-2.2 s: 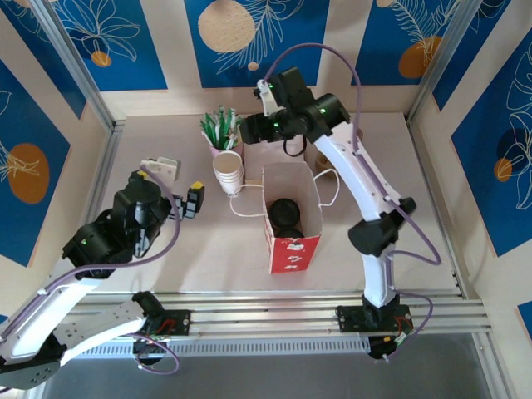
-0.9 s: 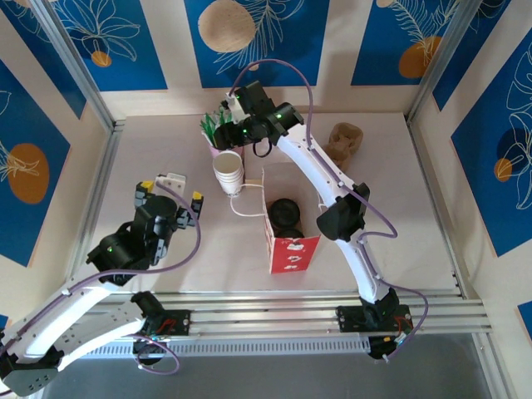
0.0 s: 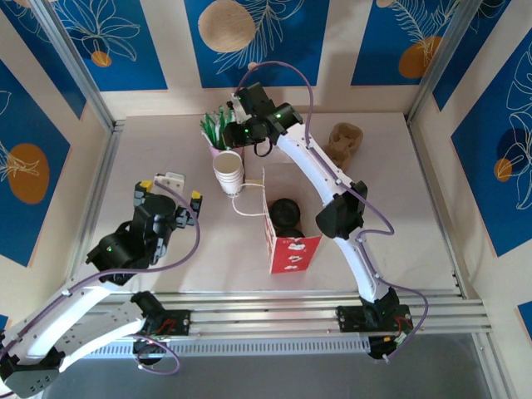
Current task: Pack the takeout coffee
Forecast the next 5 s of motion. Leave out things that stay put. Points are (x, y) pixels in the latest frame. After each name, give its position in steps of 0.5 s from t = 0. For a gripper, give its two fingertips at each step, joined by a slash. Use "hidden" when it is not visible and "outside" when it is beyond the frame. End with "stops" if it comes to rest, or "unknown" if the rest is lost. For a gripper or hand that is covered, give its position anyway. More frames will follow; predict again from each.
white wrapped straw: (232, 140) (232, 140) (232, 140) (232, 140) (232, 140) (232, 140) (232, 140) (232, 140) (232, 139) (235, 138) (241, 135)
robot's right gripper: (227, 140)/(234, 138) (227, 139)/(233, 137) (230, 139)/(234, 139) (230, 140)/(235, 139) (231, 139)/(234, 138) (235, 131)/(236, 130) (234, 132)/(238, 131) (234, 139)/(241, 137) (238, 137)/(240, 137) (243, 135)/(243, 135) (253, 126)/(253, 126)

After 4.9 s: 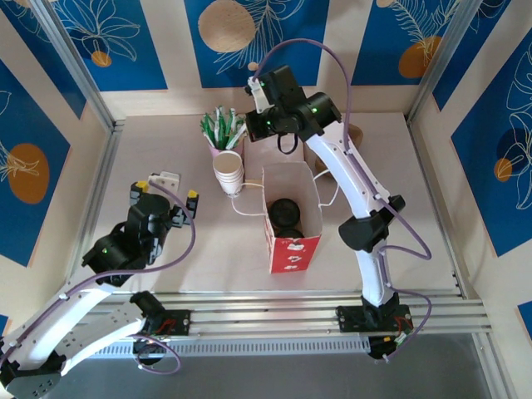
white wrapped straw: (237, 136) (260, 127) (293, 165) (302, 189) (292, 195) (282, 202) stops
green wrapped straw: (227, 131) (227, 131) (227, 131) hidden hidden hidden hidden (224, 116) (241, 135) (257, 154) (281, 190)
robot's left gripper: (150, 183)/(188, 191) (150, 183)/(188, 191) (167, 170)/(204, 180) (210, 136)/(244, 150) (212, 129)/(240, 139) (225, 129)/(242, 135) (231, 129)/(231, 129) (213, 94)/(213, 94) (147, 83)/(147, 83) (241, 134)/(241, 134) (277, 168)/(277, 168)
robot's right gripper: (251, 125)/(251, 125) (273, 123)/(273, 123) (335, 159)/(336, 159) (303, 199)/(304, 198) (293, 203)/(309, 192) (323, 208)/(340, 198) (331, 216)/(349, 206) (332, 219)/(349, 210) (335, 209)/(353, 202) (340, 200)/(358, 197) (339, 200)/(356, 198)

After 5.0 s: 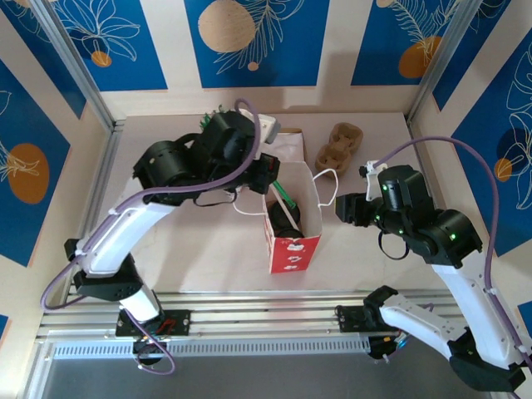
green wrapped straw: (281, 190) (298, 224) stops
white paper napkin: (274, 152) (274, 152) (274, 152) (274, 152) (274, 152) (274, 152) (274, 152) (273, 148) (275, 129) (281, 101) (281, 106)
robot's left gripper: (277, 167)/(277, 167) (273, 164)/(300, 177) (157, 150)/(198, 165) (148, 186)/(189, 196) (134, 186)/(176, 192) (136, 186)/(178, 193) stops
robot's right gripper: (339, 200)/(356, 198) (338, 197)/(355, 195) (313, 152)/(338, 153) (291, 113)/(315, 116) (259, 151)/(281, 148) (268, 161)/(288, 156) (267, 165)/(284, 160) (273, 161)/(279, 160) (275, 141)/(276, 141) (283, 108)/(284, 108) (289, 121)/(290, 121)

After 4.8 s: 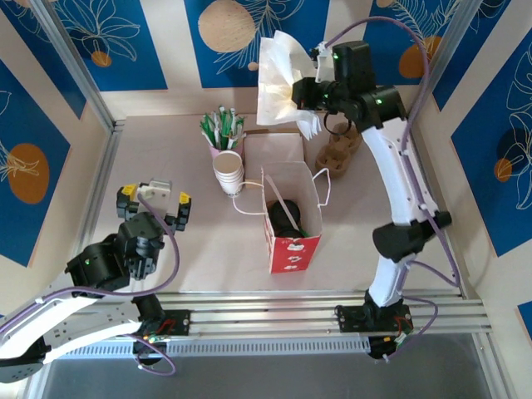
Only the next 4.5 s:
white paper napkin: (285, 85) (281, 149) (282, 194) (288, 199) stops
robot's left gripper: (139, 186)/(180, 193) (140, 186)/(181, 193) (145, 186)/(185, 194) (147, 186)/(186, 195) (149, 186)/(188, 195) (148, 187)/(187, 196) (145, 191)/(185, 196) (141, 193)/(175, 190) (138, 198)/(169, 193) (152, 191)/(181, 190)
robot's right gripper: (293, 92)/(294, 92) (295, 173)/(296, 173) (292, 198)/(294, 198) (292, 208)/(294, 208) (287, 200)/(298, 197) (285, 183)/(315, 173) (356, 176)/(392, 179) (357, 192)/(386, 200) (345, 187)/(373, 190) (343, 185)/(370, 187)

